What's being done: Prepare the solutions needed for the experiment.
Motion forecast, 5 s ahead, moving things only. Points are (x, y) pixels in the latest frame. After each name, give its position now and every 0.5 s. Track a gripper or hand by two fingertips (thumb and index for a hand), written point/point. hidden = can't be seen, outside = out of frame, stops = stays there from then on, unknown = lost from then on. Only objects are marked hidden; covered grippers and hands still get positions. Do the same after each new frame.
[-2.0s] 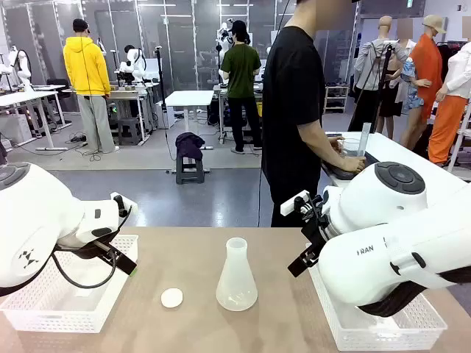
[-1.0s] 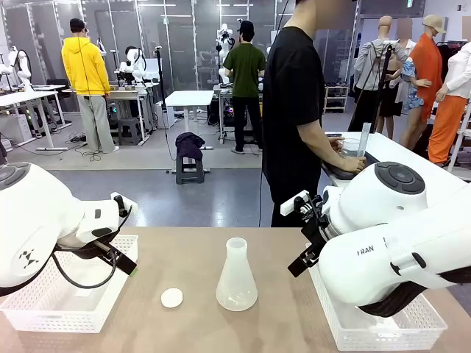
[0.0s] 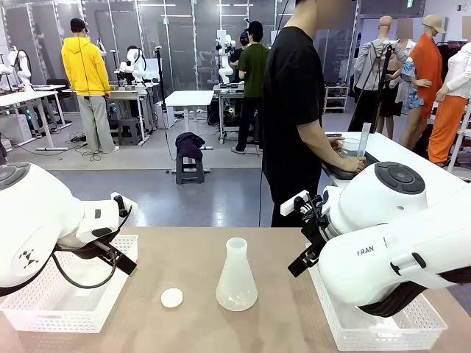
plastic graduated cylinder: (362, 149) (362, 149) (361, 148) (355, 143) (319, 143) (276, 144) (237, 154) (208, 165) (194, 180) (184, 191) (180, 195)
clear plastic beaker: (350, 151) (350, 151) (351, 150) (353, 146) (338, 149) (319, 154) (286, 164) (264, 180) (257, 204) (251, 214) (249, 215)
hand on the left: (364, 157)/(365, 164) (363, 157)/(365, 164) (360, 157)/(361, 163) (353, 154)/(355, 161) (319, 154)/(320, 161) (277, 155)/(278, 163) (242, 165)/(240, 176) (215, 178)/(211, 191) (201, 195)/(195, 207) (192, 207)/(184, 220) (188, 212)/(181, 225)
hand on the right: (343, 138)/(341, 149) (343, 138)/(341, 149) (343, 138)/(341, 147) (344, 134)/(341, 142) (333, 137)/(336, 143) (319, 141)/(328, 146) (291, 148)/(299, 157) (272, 161)/(279, 173) (266, 183)/(273, 197) (261, 193)/(268, 206) (259, 193)/(266, 206)
robot's left gripper: (132, 272)/(109, 256) (147, 259)/(128, 249) (141, 245)/(125, 240) (146, 245)/(132, 242) (144, 213)/(145, 231) (121, 214)/(126, 241) (104, 217)/(111, 247) (99, 219)/(107, 248) stops
robot's right gripper: (319, 253)/(294, 272) (312, 249)/(286, 264) (307, 238)/(281, 247) (302, 241)/(276, 249) (295, 239)/(276, 229) (309, 234)/(295, 219) (319, 233)/(303, 228) (325, 226)/(312, 231) (329, 199)/(331, 222) (321, 205)/(330, 230) (322, 205)/(331, 230)

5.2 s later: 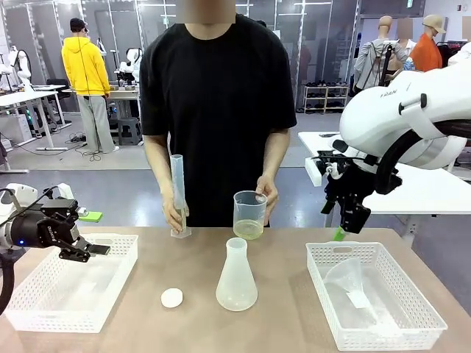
translucent plastic funnel: (350, 284) (350, 284) (350, 284) (350, 284) (350, 284) (349, 283) (348, 281) (347, 275) (348, 238) (344, 201) (344, 189)
plastic graduated cylinder: (179, 196) (176, 198) (177, 198) (182, 199) (186, 199) stops
clear plastic beaker: (249, 215) (251, 211) (248, 212) (244, 216) (243, 217) (241, 215) stops
hand on the left: (188, 213)/(181, 227) (185, 214)/(181, 228) (187, 214)/(183, 228) (191, 215)/(187, 228) (194, 215)/(189, 229) stops
hand on the right: (258, 193)/(266, 207) (257, 189)/(266, 200) (254, 190)/(264, 200) (254, 193)/(262, 205) (253, 194)/(260, 206) (252, 192)/(259, 205) (250, 191)/(257, 204) (249, 190)/(258, 203) (252, 189)/(258, 203) stops
robot's right gripper: (326, 216)/(337, 240) (342, 235)/(359, 255) (343, 243)/(360, 260) (339, 256)/(358, 271) (346, 268)/(364, 277) (348, 272)/(357, 277) (350, 270)/(351, 271) (353, 265)/(354, 266) (357, 236)/(358, 237) (348, 195)/(349, 197) (352, 194)/(353, 196)

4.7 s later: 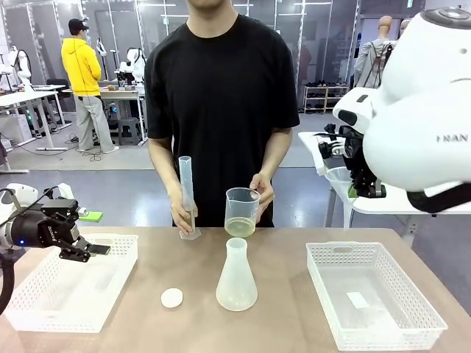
translucent plastic funnel: (344, 189) (344, 189) (324, 184) (276, 171) (237, 162) (235, 174) (233, 188) (231, 202) (230, 211) (230, 219) (230, 228)
robot's right gripper: (352, 192)/(352, 194) (352, 194)/(352, 196) (342, 190)/(342, 193) (277, 166)/(278, 168) (248, 165)/(249, 168) (248, 171)/(249, 174) (244, 193)/(245, 195) (243, 204)/(245, 207) (240, 213)/(241, 216) (239, 222)/(240, 224) (240, 231)/(241, 233)

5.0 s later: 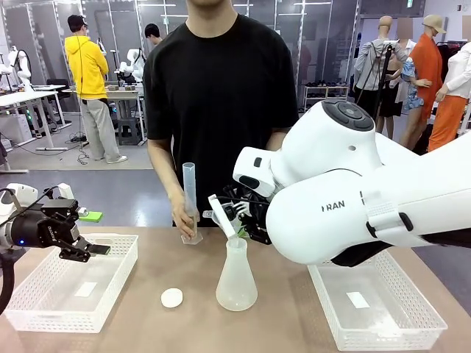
translucent plastic funnel: (230, 228) (233, 233) (235, 235) stops
robot's right gripper: (240, 231)/(241, 233) (241, 236)/(242, 238) (238, 235)/(244, 247) (237, 236)/(247, 256) (236, 234)/(246, 254) (236, 232)/(247, 255) (240, 223)/(250, 248) (258, 204)/(263, 231) (302, 206)/(300, 226) (305, 204)/(302, 224) (316, 212)/(311, 223)

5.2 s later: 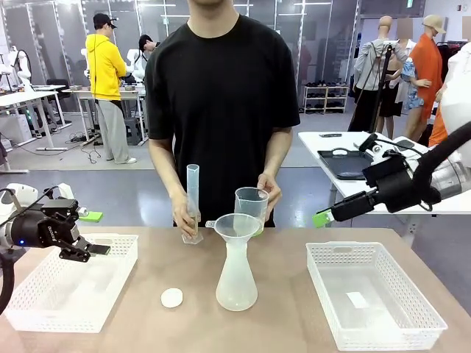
plastic graduated cylinder: (193, 204) (193, 204) (192, 203) (187, 199) (189, 198) (189, 199) (189, 197) (191, 192) (195, 186) (197, 185) (193, 186)
clear plastic beaker: (251, 211) (252, 210) (253, 210) (264, 193) (269, 194) (271, 198) (273, 200) (273, 198) (269, 194) stops
hand on the left: (200, 219)/(196, 232) (200, 218)/(196, 232) (201, 212)/(195, 229) (184, 193)/(182, 210) (183, 190)/(177, 207) (184, 189)/(176, 204) (184, 186)/(174, 199) (184, 181)/(173, 194) (187, 174)/(175, 184) (189, 171)/(177, 182) (189, 177)/(182, 192)
hand on the right: (261, 188)/(269, 200) (261, 188)/(269, 199) (263, 186)/(271, 199) (274, 166)/(282, 175) (271, 163)/(278, 171) (264, 172)/(272, 176) (258, 176)/(266, 178) (253, 175)/(262, 176) (243, 173)/(256, 175) (241, 173)/(255, 174) (257, 171)/(269, 175)
robot's right gripper: (318, 218)/(314, 221) (327, 229)/(325, 217) (330, 237)/(331, 219) stops

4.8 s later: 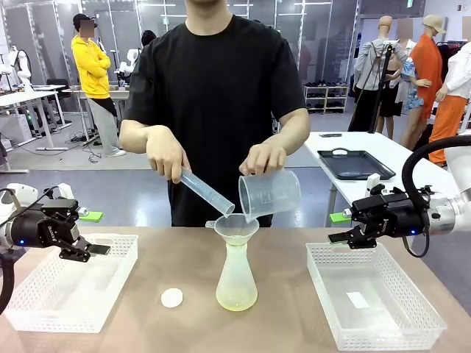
plastic graduated cylinder: (197, 186) (188, 186) (189, 193) (189, 192) (217, 186) (249, 192) (287, 214) (326, 237) (333, 241) stops
clear plastic beaker: (269, 194) (268, 196) (264, 203) (277, 193) (305, 197) (329, 208) (346, 233) (364, 258) (367, 263) stops
hand on the left: (190, 172)/(177, 182) (188, 184)/(189, 206) (195, 200)/(193, 217) (197, 201)/(195, 216) (223, 195)/(225, 209) (254, 201)/(257, 214) (291, 223)/(292, 237) (327, 246)/(326, 260) (265, 238)/(262, 249) (177, 222)/(172, 230) (167, 224)/(165, 235)
hand on the right: (243, 172)/(258, 174) (278, 170)/(284, 176) (272, 180)/(281, 186) (281, 169)/(292, 177) (299, 173)/(313, 178) (319, 185)/(335, 188) (344, 209)/(359, 212) (369, 233)/(382, 236) (332, 223)/(340, 229) (279, 206)/(281, 215) (260, 206)/(262, 215)
robot's right gripper: (330, 239)/(331, 219) (330, 239)/(331, 219) (330, 239)/(331, 219) (330, 239)/(331, 219) (331, 239)/(331, 220) (345, 218)/(331, 205) (347, 221)/(324, 214) (351, 223)/(327, 216) (337, 218)/(312, 212) (300, 206)/(273, 201) (282, 201)/(255, 197)

